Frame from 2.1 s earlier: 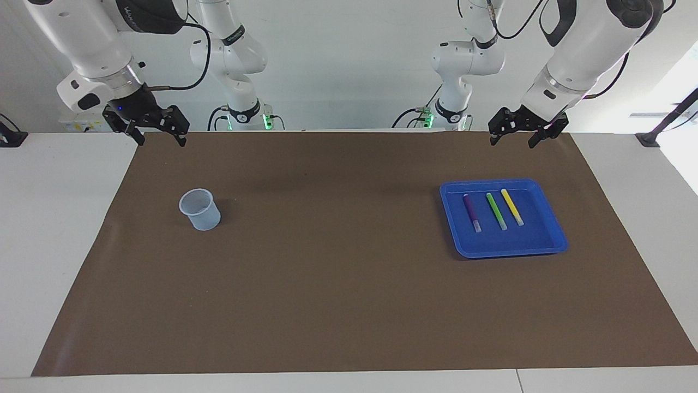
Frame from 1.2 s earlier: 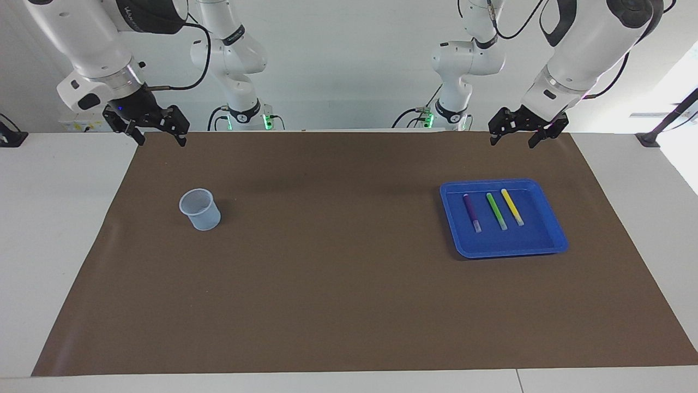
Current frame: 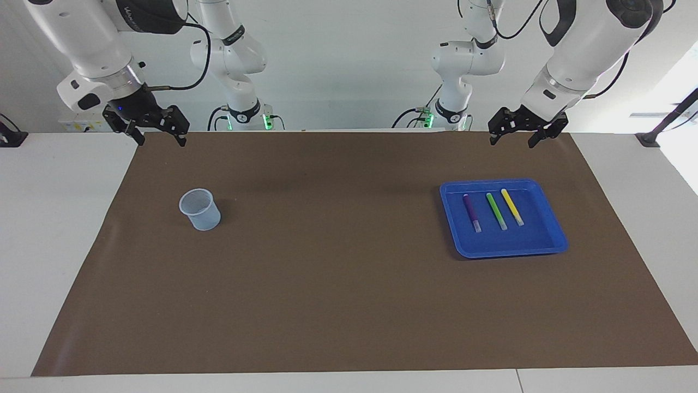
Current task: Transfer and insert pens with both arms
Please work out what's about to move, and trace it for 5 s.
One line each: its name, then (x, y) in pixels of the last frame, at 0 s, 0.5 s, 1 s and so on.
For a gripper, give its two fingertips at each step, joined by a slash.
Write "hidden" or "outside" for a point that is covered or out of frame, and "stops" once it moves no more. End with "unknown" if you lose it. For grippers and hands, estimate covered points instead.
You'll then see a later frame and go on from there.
yellow pen: (511, 207) (511, 207) (511, 207) (511, 207) (511, 207) (511, 207) (512, 207) (513, 207) (514, 207) (521, 204) (506, 194)
robot's left gripper: (493, 142)/(528, 145) (502, 143)/(536, 144) (503, 142)/(537, 142) (516, 161)/(546, 161) (515, 186)/(541, 184) (510, 205)/(535, 203) (503, 215)/(526, 213) (507, 216)/(521, 214) (513, 216)/(518, 215) (518, 214)/(522, 214) (520, 204)/(524, 202)
robot's right gripper: (144, 143)/(183, 144) (144, 143)/(183, 144) (144, 143)/(182, 144) (163, 144)/(199, 141) (230, 162)/(260, 151) (255, 168)/(279, 156) (275, 165)/(300, 152) (293, 172)/(315, 161) (308, 176)/(328, 165) (313, 173)/(332, 160) (306, 168)/(326, 153)

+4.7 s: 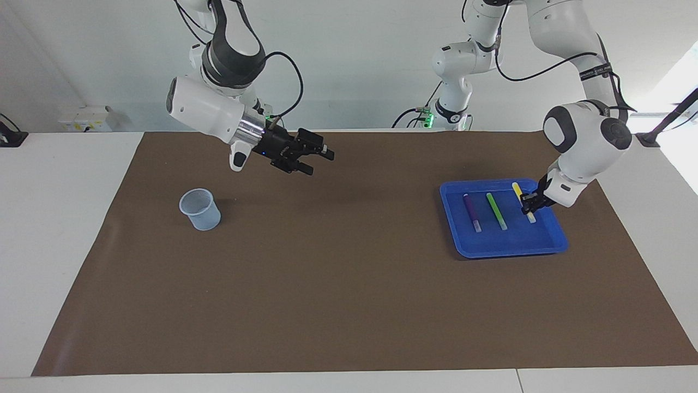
yellow pen: (523, 203) (496, 189) (443, 181) (397, 173) (375, 169) stops
robot's left gripper: (524, 212)/(529, 211) (503, 200)/(507, 197) (446, 185)/(447, 180) (402, 183)/(401, 178) (382, 175)/(381, 170) stops
robot's right gripper: (314, 171)/(333, 158) (300, 166)/(320, 149) (311, 162)/(332, 148) (331, 159)/(353, 146) (339, 167)/(360, 155) (344, 166)/(365, 154) (349, 163)/(369, 152) (354, 163)/(369, 154) (350, 169)/(365, 161) (355, 167)/(369, 159) (357, 167)/(367, 161)

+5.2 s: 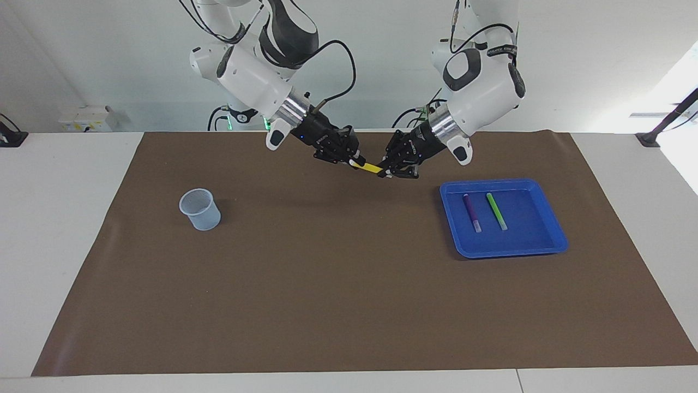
yellow pen: (371, 168) (369, 168) (323, 177) (243, 178) (193, 185) (192, 195) (201, 204) (204, 214) stops
robot's left gripper: (379, 176)/(378, 171) (380, 178)/(378, 169) (386, 183)/(379, 156) (412, 188)/(415, 165) (462, 197)/(476, 180) (493, 203)/(519, 197) (492, 212)/(518, 209) (489, 214)/(513, 213) (492, 216)/(505, 215) (496, 216)/(501, 215) (507, 207)/(511, 206)
robot's right gripper: (359, 166)/(363, 164) (359, 167)/(363, 164) (316, 177)/(321, 175) (218, 175)/(225, 174) (184, 181)/(191, 180) (185, 195)/(191, 193) (185, 196)/(204, 191) (185, 191)/(218, 181) (233, 175)/(262, 163) (273, 157)/(298, 144) (308, 148)/(332, 137)

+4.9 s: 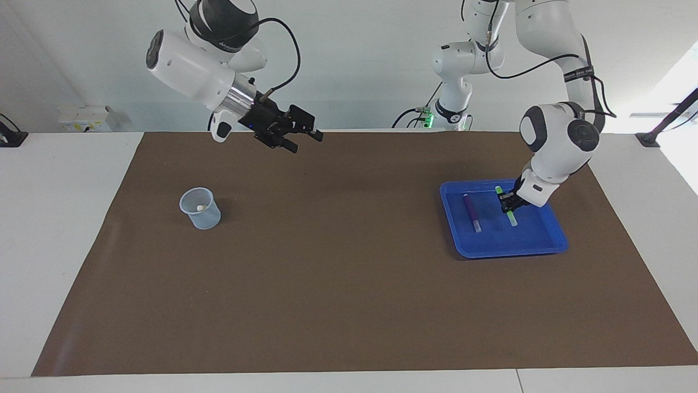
green pen: (506, 206) (482, 192) (436, 178) (405, 171) (379, 166) (377, 163) (377, 163) (378, 163) (362, 164) (301, 163) (223, 167)
robot's left gripper: (504, 211)/(508, 210) (481, 198)/(485, 195) (438, 184)/(439, 180) (402, 178)/(402, 173) (381, 172)/(380, 167) (380, 170)/(380, 165) (379, 169)/(379, 165) (380, 169)/(380, 164) (380, 172)/(379, 154) (400, 181)/(402, 157) (455, 196)/(464, 179)
robot's right gripper: (298, 150)/(322, 139) (318, 148)/(342, 137) (338, 154)/(360, 144) (349, 155)/(370, 144) (359, 153)/(374, 145) (358, 156)/(372, 148) (360, 155)/(372, 150) (363, 156)/(367, 154) (362, 156)/(366, 154) (290, 156)/(296, 154) (204, 162)/(211, 160)

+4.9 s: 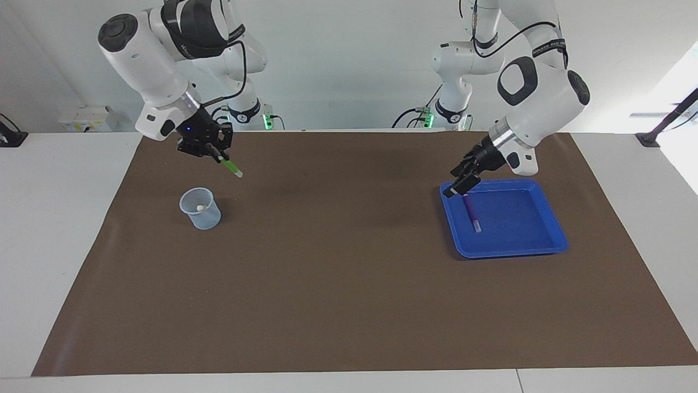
green pen: (229, 164) (203, 177) (196, 189) (200, 205) (202, 214) stops
purple pen: (472, 213) (472, 213) (472, 213) (472, 213) (472, 213) (472, 213) (474, 212) (481, 207) (477, 191) (433, 180) (398, 170)
robot's left gripper: (446, 195)/(452, 176) (470, 199)/(490, 189) (471, 212)/(498, 209) (468, 218)/(496, 217) (463, 223)/(490, 222) (466, 223)/(483, 223) (472, 224)/(477, 224) (483, 219)/(488, 219) (479, 203)/(484, 202) (440, 192)/(442, 188) (407, 178)/(408, 173)
robot's right gripper: (222, 160)/(228, 158) (189, 171)/(195, 168) (189, 186)/(195, 183) (191, 189)/(201, 185) (179, 176)/(213, 161) (195, 141)/(226, 123) (254, 131)/(278, 117) (284, 127)/(306, 117) (298, 132)/(318, 121) (308, 135)/(328, 124) (322, 139)/(343, 129)

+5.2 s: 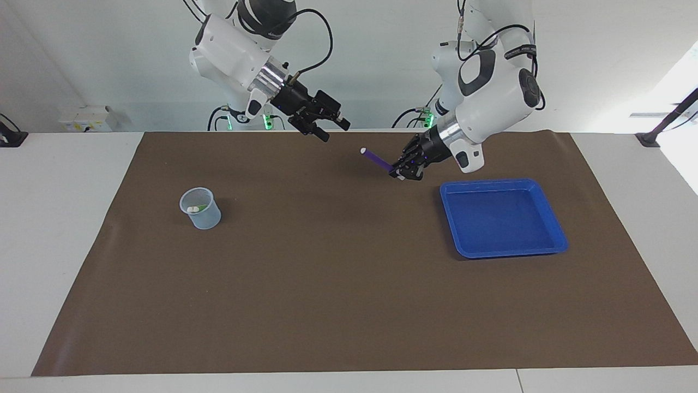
purple pen: (383, 165) (365, 160) (361, 157) (361, 157) (361, 157) (361, 157) (361, 157) (361, 157) (358, 158) (312, 154) (240, 154)
robot's left gripper: (392, 176)/(393, 171) (373, 170)/(374, 166) (371, 169)/(372, 164) (370, 168)/(370, 163) (370, 168)/(370, 163) (370, 168)/(370, 163) (370, 168)/(370, 163) (370, 168)/(371, 163) (370, 170)/(371, 159) (376, 174)/(378, 150) (418, 181)/(429, 162)
robot's right gripper: (328, 139)/(347, 129) (339, 142)/(354, 134) (342, 146)/(354, 140) (344, 146)/(352, 141) (343, 147)/(351, 143) (343, 147)/(350, 143) (341, 149)/(348, 145) (343, 149)/(346, 147) (340, 150)/(344, 149) (308, 151)/(313, 149) (205, 152)/(211, 150)

